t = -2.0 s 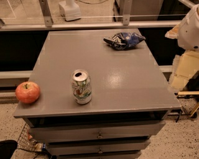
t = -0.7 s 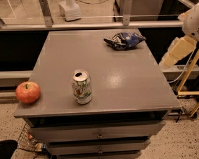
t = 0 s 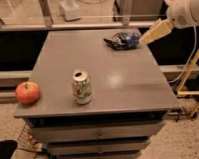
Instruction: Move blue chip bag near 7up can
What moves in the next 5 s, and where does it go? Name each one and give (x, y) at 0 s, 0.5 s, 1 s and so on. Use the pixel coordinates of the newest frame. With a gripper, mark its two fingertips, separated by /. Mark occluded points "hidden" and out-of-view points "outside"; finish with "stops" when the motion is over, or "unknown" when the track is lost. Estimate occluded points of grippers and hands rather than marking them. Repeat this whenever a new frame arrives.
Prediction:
robot gripper with yellow fingers: (141, 42)/(164, 0) (137, 41)/(160, 2) (132, 40)/(152, 6) (127, 42)/(145, 12) (123, 44)/(140, 16) (119, 45)/(135, 20) (114, 48)/(129, 25) (114, 47)/(123, 32) (114, 46)/(121, 35) stops

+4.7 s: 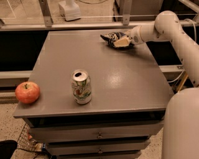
blue chip bag: (120, 40) (120, 40) (120, 40) (120, 40) (120, 40) (122, 37) (125, 29) (128, 23) (130, 22) (132, 38) (134, 54)
robot gripper with yellow fingers: (114, 45)/(120, 35) (114, 45)/(120, 35) (114, 44)/(120, 35) (114, 44)/(120, 35) (114, 44)/(120, 35) (115, 41)/(121, 32) (118, 33)/(125, 22) (121, 28)/(128, 16) (124, 28)/(131, 15) (127, 44)/(134, 31) (129, 60)/(136, 47)

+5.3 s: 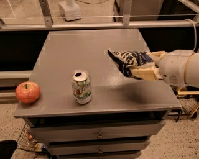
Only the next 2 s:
blue chip bag: (136, 64) (133, 71) (130, 72) (129, 72) (129, 71)
robot gripper with yellow fingers: (131, 71)/(138, 57) (128, 77)/(135, 62) (125, 79)/(132, 64) (124, 79)/(131, 63) (123, 79)/(131, 61)

